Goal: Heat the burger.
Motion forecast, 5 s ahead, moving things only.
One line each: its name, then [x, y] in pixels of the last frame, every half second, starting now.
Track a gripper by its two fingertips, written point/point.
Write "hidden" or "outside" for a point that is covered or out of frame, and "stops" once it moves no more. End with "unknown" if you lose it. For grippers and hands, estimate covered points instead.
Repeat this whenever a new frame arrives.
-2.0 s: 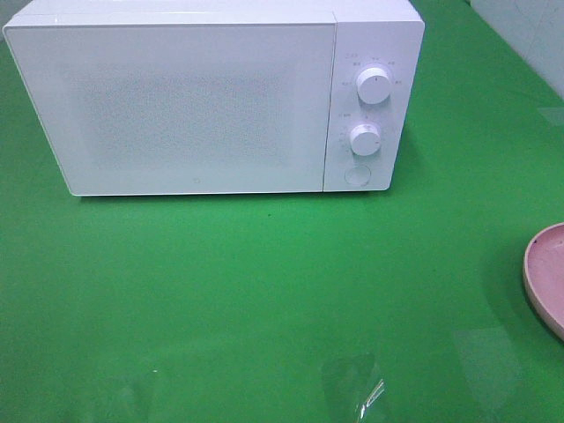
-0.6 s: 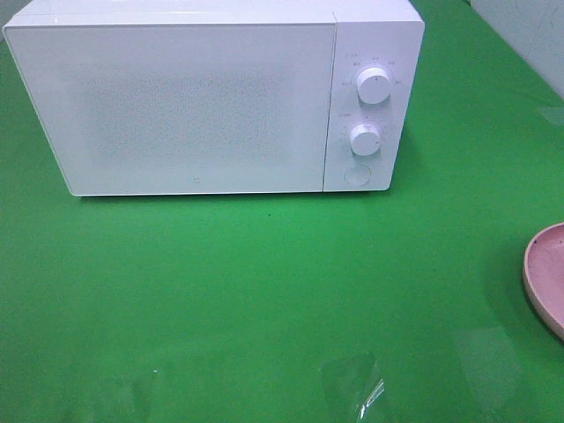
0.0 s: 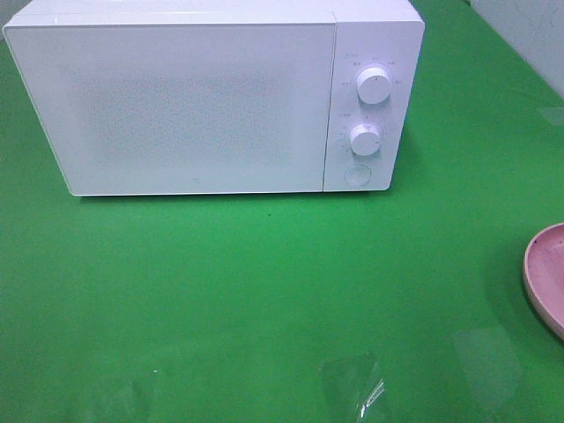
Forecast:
black robot gripper: outside outside [559, 90]/[562, 90] [509, 109]/[517, 109] [470, 130]/[478, 130] [433, 150]/[442, 150] [395, 156]/[403, 156] [383, 161]/[390, 162] [387, 174]/[391, 179] [387, 186]/[389, 194] [375, 192]/[377, 200]

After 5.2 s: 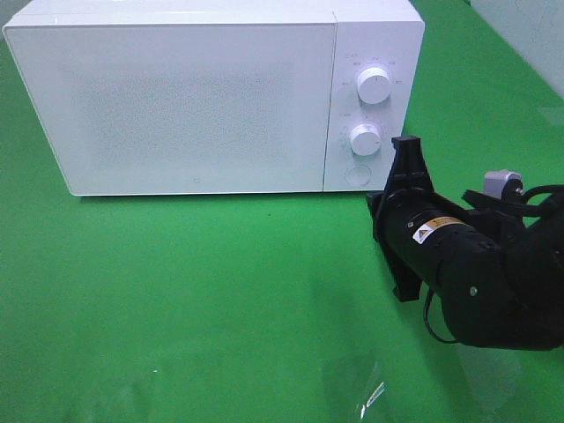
white microwave door: [181, 109] [181, 109] [181, 109] [181, 109] [181, 109] [181, 109] [175, 125] [147, 164] [115, 190] [109, 193] [107, 194]
black robot gripper: [370, 195]/[372, 202] [366, 184]/[367, 191] [362, 178]/[364, 185] [360, 175]/[362, 182] [357, 173]/[359, 180] [354, 172]/[356, 179] [352, 171]/[354, 178] [352, 170]/[354, 177] [354, 179]/[356, 186] [357, 202]/[360, 209] [376, 241]/[380, 248]

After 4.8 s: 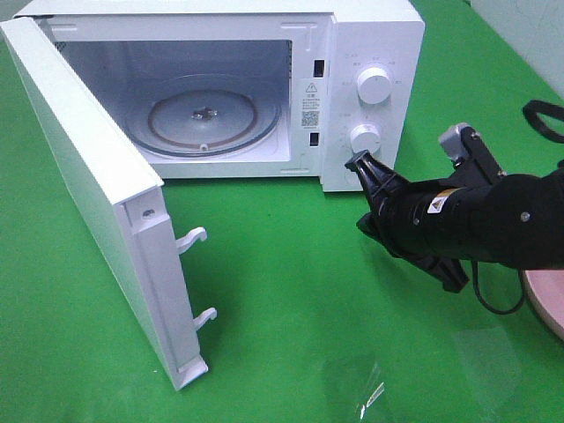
black robot gripper: [359, 221]/[363, 227] [403, 270]/[406, 278] [487, 284]/[493, 293] [510, 289]/[498, 300] [533, 293]/[503, 306] [544, 297]/[512, 312] [548, 301]/[524, 317] [553, 305]/[536, 323] [557, 300]/[546, 316] [561, 295]/[556, 310] [562, 291]/[562, 305]

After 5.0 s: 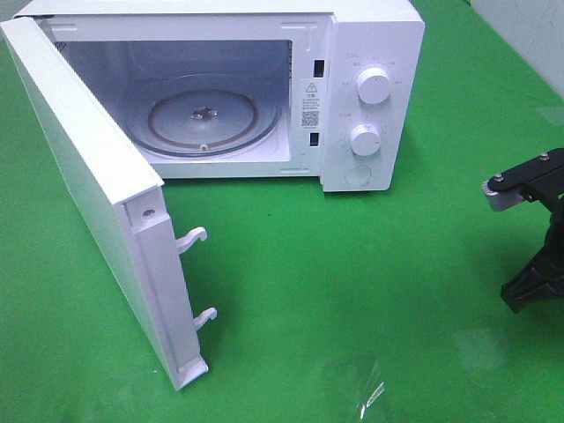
pink plate: hidden hidden hidden [562, 262] [562, 265] [549, 248] [509, 221] [464, 204] [403, 216] [392, 232] [384, 220]
burger with lettuce: hidden hidden hidden hidden hidden [546, 206] [500, 181] [447, 159] [368, 176] [357, 195] [349, 185]
black robot gripper: [562, 291]/[562, 305] [562, 293]/[562, 305] [562, 301]/[562, 313] [562, 299]/[562, 310] [562, 307]/[562, 318] [560, 289]/[560, 301] [545, 260]/[547, 272] [511, 238]/[514, 250] [467, 248]/[470, 260] [460, 262]/[463, 274] [456, 248]/[459, 260]

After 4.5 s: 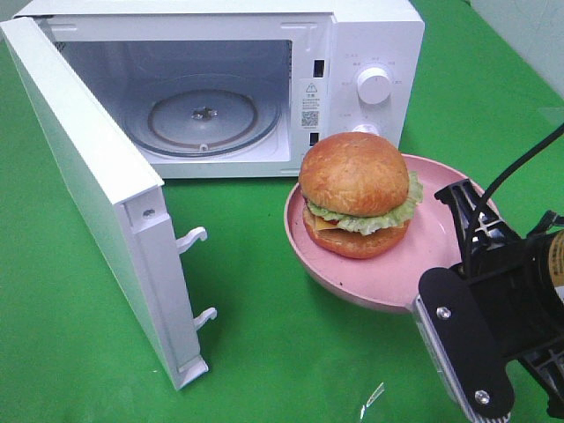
pink plate: [392, 232] [384, 220] [375, 208] [335, 204] [294, 199] [267, 181] [231, 162] [218, 147] [209, 138] [206, 125] [204, 112]
burger with lettuce: [357, 195] [349, 185] [341, 174] [301, 173] [261, 171] [238, 151] [203, 133] [194, 119] [186, 111] [185, 96] [185, 83]
black robot gripper: [460, 262]/[463, 274] [456, 248]/[459, 260] [452, 234]/[455, 247] [408, 227]/[411, 240] [365, 220]/[368, 233] [330, 199]/[332, 211] [286, 179]/[289, 190] [267, 163]/[270, 175] [251, 155]/[253, 166] [241, 143]/[243, 154] [234, 132]/[235, 143]

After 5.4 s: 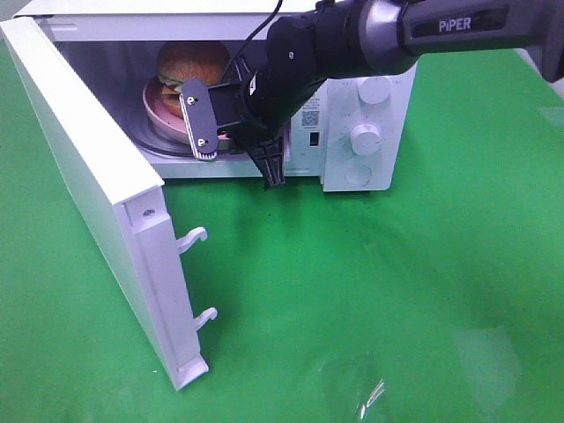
black robot gripper: [237, 128]/[239, 138] [234, 134]/[236, 145] [228, 129]/[230, 141] [228, 122]/[229, 154] [226, 117]/[227, 164] [234, 132]/[236, 182] [264, 146]/[266, 197] [304, 169]/[300, 224] [363, 184]/[357, 227] [478, 183]/[476, 224] outside

